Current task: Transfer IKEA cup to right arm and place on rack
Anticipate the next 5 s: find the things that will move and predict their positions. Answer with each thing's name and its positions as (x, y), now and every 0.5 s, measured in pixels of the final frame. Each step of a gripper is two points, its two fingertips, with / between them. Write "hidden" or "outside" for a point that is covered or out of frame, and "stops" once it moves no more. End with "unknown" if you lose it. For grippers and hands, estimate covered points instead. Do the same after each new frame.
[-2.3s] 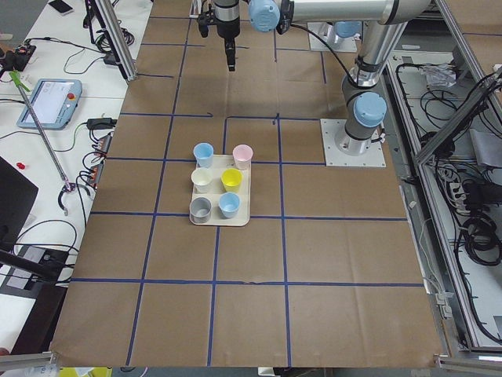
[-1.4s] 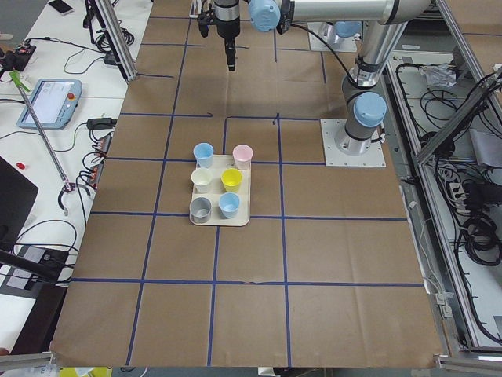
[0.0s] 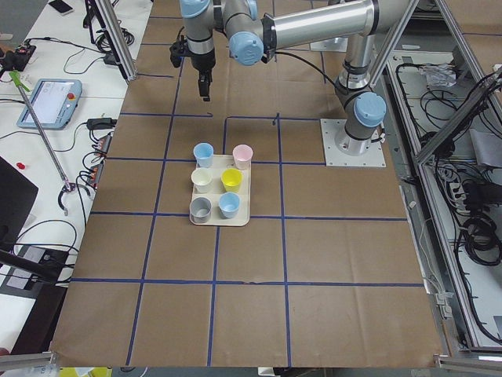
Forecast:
light blue cup: (204, 155) (204, 155) (204, 155) (204, 155) (204, 155) (204, 155) (204, 155) (203, 155) (201, 154) (200, 151) (196, 140)
robot's left gripper: (208, 101)/(210, 83) (196, 121)/(199, 102) (198, 133)/(200, 114) (202, 145)/(203, 127) (203, 151)/(205, 133) (204, 154)/(206, 137) (205, 155)/(206, 138) (205, 151)/(206, 147) (203, 148)/(203, 148) (202, 144)/(202, 144) (200, 134)/(200, 134)

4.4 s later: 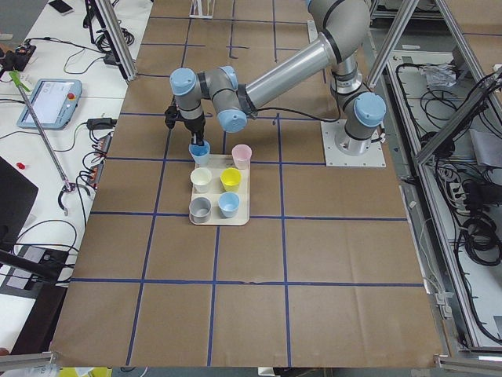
light blue cup: (200, 152) (197, 141) (193, 128) (189, 109) (185, 91) (185, 72) (190, 54) (195, 36) (203, 24) (210, 19) (212, 18)
robot's left gripper: (202, 145)/(202, 145) (200, 136)/(200, 135) (195, 118)/(196, 118) (195, 93)/(195, 92) (191, 83)/(191, 82) (185, 67)/(185, 67) (190, 45)/(190, 44) (202, 30)/(203, 30) (213, 23)/(214, 23) (219, 18)/(219, 18) (221, 18)/(222, 18)
robot's right gripper: outside outside (245, 7)/(245, 4) (236, 8)/(240, 10) (232, 11)/(239, 16) (229, 2)/(235, 14) outside/(232, 7) outside/(228, 3) outside/(224, 6) outside/(219, 10) outside/(214, 8)

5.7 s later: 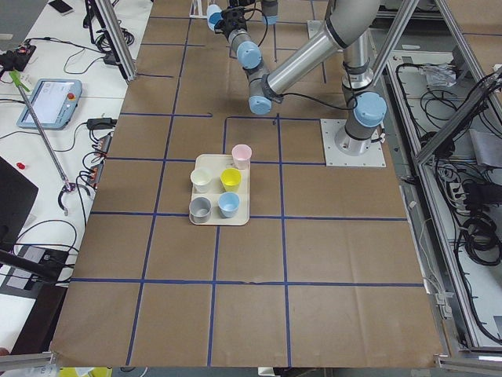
light blue cup: (215, 17) (215, 17) (215, 17) (215, 17) (215, 17) (215, 17) (215, 16) (214, 15) (209, 10) (204, 5) (200, 2)
robot's left gripper: (224, 17)/(224, 17) (224, 16)/(224, 16) (224, 16)/(225, 16) (224, 16)/(225, 16) (224, 16)/(225, 16) (224, 16)/(225, 16) (224, 16)/(225, 16) (223, 15)/(225, 14) (213, 18)/(232, 12) (204, 27)/(224, 16) (188, 44)/(203, 27)
robot's right gripper: outside/(216, 17) outside/(216, 21) outside/(216, 21) (208, 2)/(212, 25) (208, 5)/(213, 27) (208, 4)/(213, 27) (207, 6)/(212, 25) (207, 7)/(211, 23) (207, 7)/(210, 23) outside/(205, 16) outside

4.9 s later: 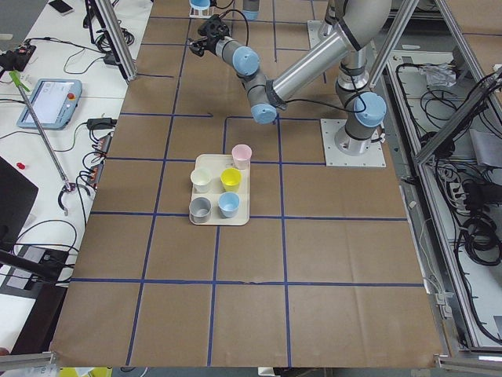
robot's left gripper: (193, 38)/(210, 24) (179, 60)/(190, 41) (174, 70)/(179, 49) (184, 75)/(186, 55) (201, 79)/(199, 61) (210, 76)/(208, 60) (210, 71)/(211, 56) (210, 70)/(212, 53) (210, 73)/(213, 56) stops
robot's right gripper: outside/(194, 2) outside outside outside outside outside outside outside outside stops

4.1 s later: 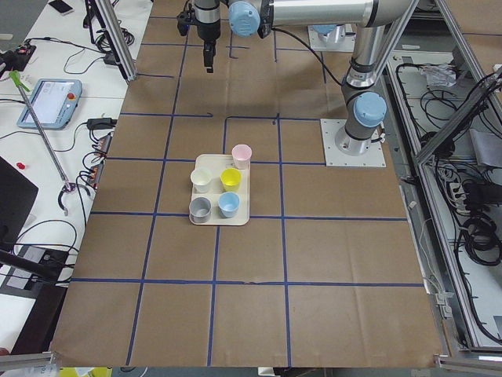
robot's left gripper: (210, 73)/(213, 57) (210, 73)/(212, 57) (211, 73)/(213, 57) (212, 77)/(214, 61) (225, 102)/(226, 84) (238, 126)/(238, 107) (239, 140)/(239, 121) (239, 149)/(239, 130) (240, 154)/(240, 135) (245, 156)/(245, 138) (244, 157)/(244, 141)
robot's right gripper: outside outside outside outside outside outside (179, 1)/outside (177, 1)/(174, 8) outside/(179, 13) stops

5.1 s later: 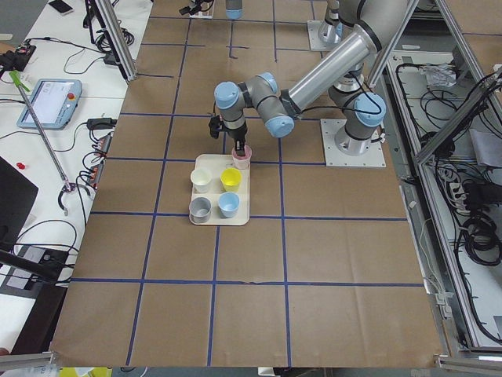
pink cup: (242, 156) (237, 156) (233, 155) (218, 141) (199, 122) (182, 102) (171, 84) (175, 69) (179, 55) (194, 36) (204, 33)
robot's left gripper: (243, 156)/(243, 143) (242, 152)/(242, 149) (237, 150)/(237, 150) (222, 136)/(222, 136) (206, 120)/(206, 120) (184, 97)/(185, 97) (174, 81)/(174, 80) (175, 70)/(176, 69) (187, 56)/(188, 56) (202, 36)/(203, 36) (215, 32)/(216, 32)
robot's right gripper: outside/(180, 12) outside/(180, 12) outside/(180, 11) outside/(180, 11) outside/(181, 9) outside/(183, 10) outside/(185, 16) (184, 2)/(188, 24) (186, 15)/(192, 35) stops

